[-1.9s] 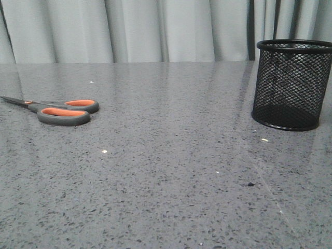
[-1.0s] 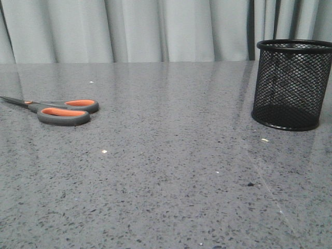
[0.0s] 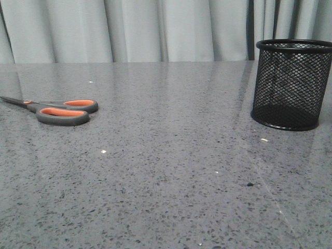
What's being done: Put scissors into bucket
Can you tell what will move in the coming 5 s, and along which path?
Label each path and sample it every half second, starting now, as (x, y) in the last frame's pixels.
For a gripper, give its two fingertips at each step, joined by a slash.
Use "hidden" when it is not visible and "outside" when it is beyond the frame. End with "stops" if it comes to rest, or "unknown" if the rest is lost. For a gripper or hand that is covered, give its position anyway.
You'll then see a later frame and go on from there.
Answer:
grey and orange scissors: (54, 110) (54, 110) (54, 110) (54, 110) (54, 110) (54, 110) (54, 110) (61, 89) (74, 51) hidden hidden
robot's left gripper: outside outside outside (3, 72)/outside (34, 87)/(16, 101) (38, 100)/(18, 114) (40, 103)/(18, 116) (34, 108)/(22, 115) (54, 51)/(47, 59) outside outside

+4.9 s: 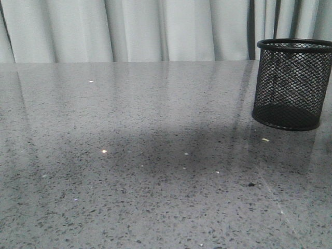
grey and orange scissors: hidden hidden hidden hidden (289, 5) hidden (326, 18) (315, 52) (315, 55) stops
black mesh bucket: (292, 85) (292, 85) (292, 85) (294, 85) (298, 85) (298, 85) (298, 85) (299, 86) (295, 85) stops

